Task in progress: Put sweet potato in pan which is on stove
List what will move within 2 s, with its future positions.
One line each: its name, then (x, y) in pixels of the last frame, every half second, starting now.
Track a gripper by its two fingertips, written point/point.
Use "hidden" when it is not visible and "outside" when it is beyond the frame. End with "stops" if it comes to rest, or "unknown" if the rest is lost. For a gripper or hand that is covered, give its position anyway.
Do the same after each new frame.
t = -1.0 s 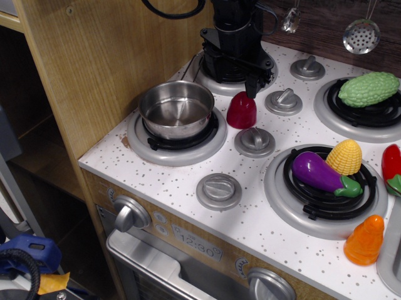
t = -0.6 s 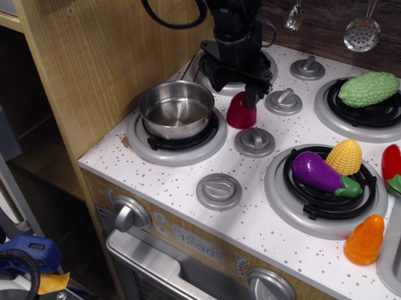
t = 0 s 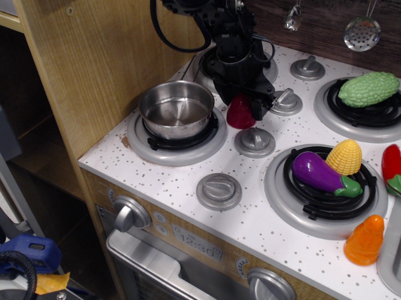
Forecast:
dark red toy sweet potato: (242, 111) (240, 101) (237, 88) (208, 82) (174, 90)
black robot gripper: (227, 104)/(259, 120) (225, 100)/(254, 115) (222, 88)/(251, 103) (194, 81)/(223, 98) (159, 88)/(189, 105)

